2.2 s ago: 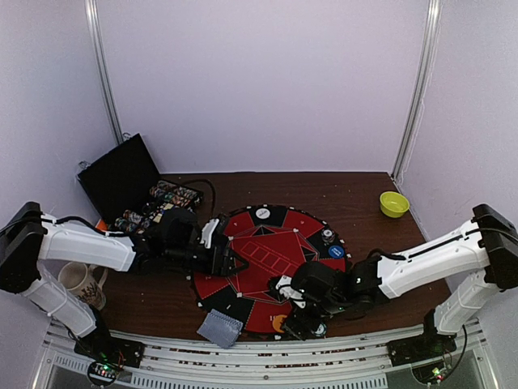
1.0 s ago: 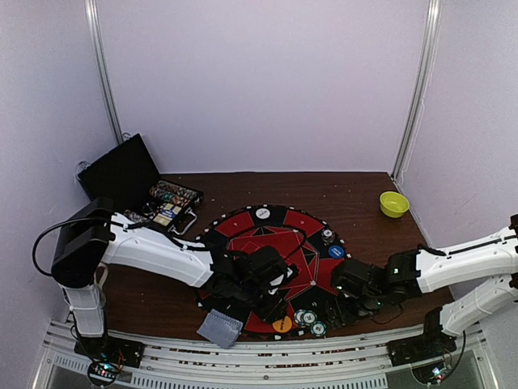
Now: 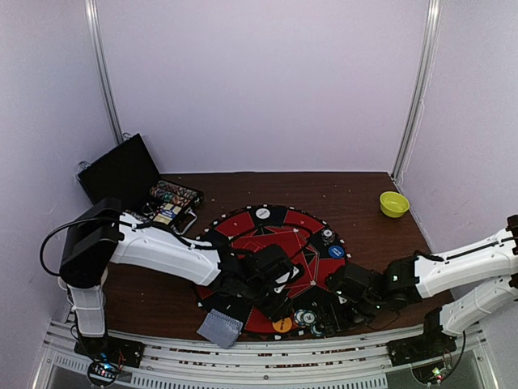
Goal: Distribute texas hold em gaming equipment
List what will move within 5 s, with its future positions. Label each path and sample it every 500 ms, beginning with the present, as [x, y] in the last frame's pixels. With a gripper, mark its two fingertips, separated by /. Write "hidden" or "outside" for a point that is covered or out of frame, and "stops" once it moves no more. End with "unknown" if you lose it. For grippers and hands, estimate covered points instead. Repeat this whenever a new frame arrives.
left gripper: [288, 320]/[295, 311] [290, 322]/[298, 309] [290, 322]/[298, 309] [290, 322]/[298, 309] [290, 322]/[298, 309] [287, 317]/[295, 305] [252, 264]/[259, 255] [232, 304]/[247, 256] [218, 341]/[257, 316] [211, 351]/[251, 333] [211, 348]/[251, 332]
right gripper: [314, 318]/[321, 333] [310, 317]/[317, 333] [319, 312]/[325, 324] [313, 310]/[320, 323] [310, 311]/[317, 323] [317, 302]/[324, 315] [324, 261]/[334, 273] [306, 259]/[324, 272] [305, 273]/[322, 283] stops

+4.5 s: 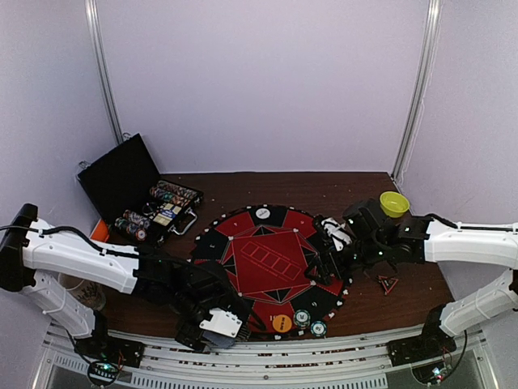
deck of blue-backed cards: [220, 328] [222, 328] [223, 328] [225, 328] [227, 327] [229, 327] [232, 286] [236, 255] [233, 246] stops
left gripper: [210, 352]/[250, 334] [212, 347]/[251, 332] [213, 343]/[252, 330] [214, 339]/[253, 328] [217, 337]/[254, 327] [219, 336]/[255, 326] [227, 298]/[255, 275] [232, 268]/[252, 243] [229, 260]/[248, 236] [228, 260]/[246, 237] [228, 264]/[245, 241]
right gripper: [305, 275]/[322, 284] [305, 276]/[322, 285] [304, 278]/[321, 287] [303, 278]/[320, 287] [302, 273]/[319, 282] [301, 268]/[317, 277] [275, 237]/[289, 246] [247, 226]/[255, 236] [241, 227]/[244, 236] [235, 233]/[238, 242] [230, 241]/[236, 246]

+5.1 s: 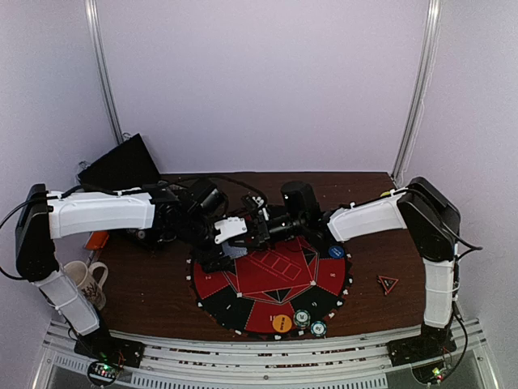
deck of blue-backed cards: [231, 249] [230, 246] [229, 245] [228, 244] [228, 244] [229, 244] [228, 245] [224, 244] [217, 239] [211, 233] [209, 232]
blue-backed playing card: hidden hidden hidden [230, 242] [231, 242] [233, 242] [238, 239] [251, 231] [264, 245] [249, 318] [247, 321]
left gripper: [227, 264]/[244, 241] [226, 260]/[243, 237] [224, 258]/[242, 236] [223, 257]/[240, 235] [223, 257]/[240, 236] [223, 257]/[240, 236] [222, 258]/[239, 237] [220, 258]/[237, 236] [214, 253]/[232, 229] [207, 244]/[227, 221] [205, 243]/[225, 220]
right gripper: [230, 241]/[236, 246] [228, 241]/[236, 246] [230, 241]/[237, 245] [231, 241]/[238, 244] [234, 240]/[239, 243] [237, 239]/[241, 243] [244, 236]/[246, 239] [258, 228]/[260, 232] [273, 241]/[275, 244] [256, 311]/[259, 313] [249, 309]/[256, 310]

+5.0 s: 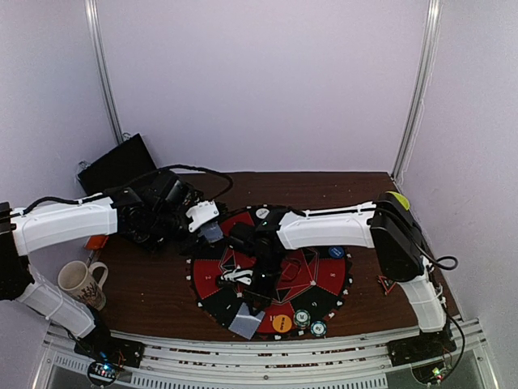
blue-backed playing card: hidden hidden hidden hidden hidden [214, 232] [220, 231] [252, 209] [294, 192] [317, 215] [317, 220]
right gripper: [249, 313]/[257, 314] [242, 273]/[249, 276] [234, 234]/[241, 238] [226, 213]/[233, 218] [218, 224]/[226, 228] [213, 232]/[221, 237] [223, 227]/[227, 230] [256, 206]/[259, 209] [297, 192]/[300, 194] [319, 214]/[323, 215] [322, 219]/[325, 221]

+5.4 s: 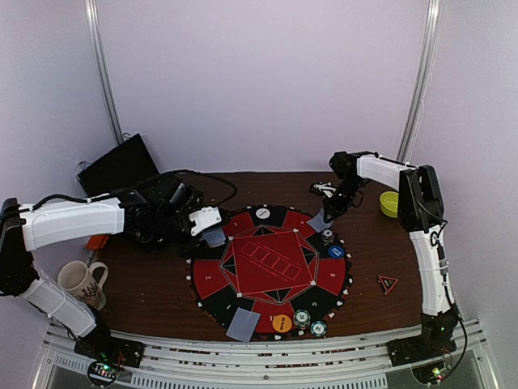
deck of blue-backed cards: [212, 237] [211, 237] [212, 235] [213, 233] [213, 230] [212, 228] [211, 227] [211, 227] [207, 227] [200, 228] [199, 230]
blue-backed playing card: hidden hidden hidden hidden hidden [217, 226] [224, 223] [249, 211] [262, 274] [248, 333] [242, 335]
left gripper: [208, 248]/[227, 224] [207, 249]/[227, 225] [208, 246]/[227, 223] [209, 244]/[228, 221] [209, 241]/[228, 218] [208, 239]/[228, 216] [207, 238]/[227, 215] [207, 238]/[227, 215] [203, 238]/[222, 214] [196, 240]/[216, 215] [195, 242]/[215, 216]
right gripper: [325, 220]/[328, 221] [323, 215]/[329, 215] [317, 197]/[326, 200] [244, 208]/[252, 213] [219, 219]/[226, 225] [219, 222]/[226, 226] [227, 219]/[230, 222] [254, 207]/[256, 210] [265, 267]/[268, 269] [248, 325]/[251, 326] [242, 326]/[245, 327]

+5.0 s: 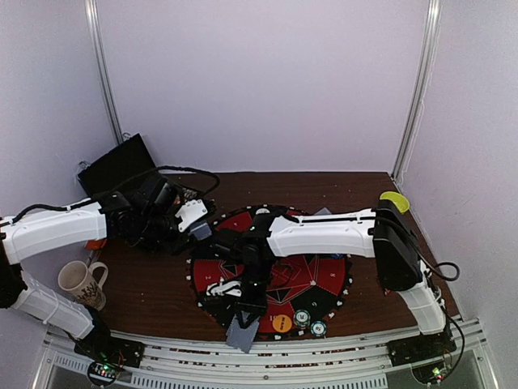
blue-backed playing card: [242, 335] [239, 327] [238, 326] [238, 327] [239, 327] [239, 327] [237, 326] [240, 323] stops
right gripper: [242, 326]/[245, 327] [239, 318]/[243, 320] [239, 318]/[244, 318] [239, 313]/[246, 315] [239, 308]/[248, 312] [236, 309]/[245, 312] [233, 319]/[238, 321] [237, 313]/[242, 315] [241, 301]/[248, 304] [255, 304]/[265, 309] [254, 306]/[264, 311]

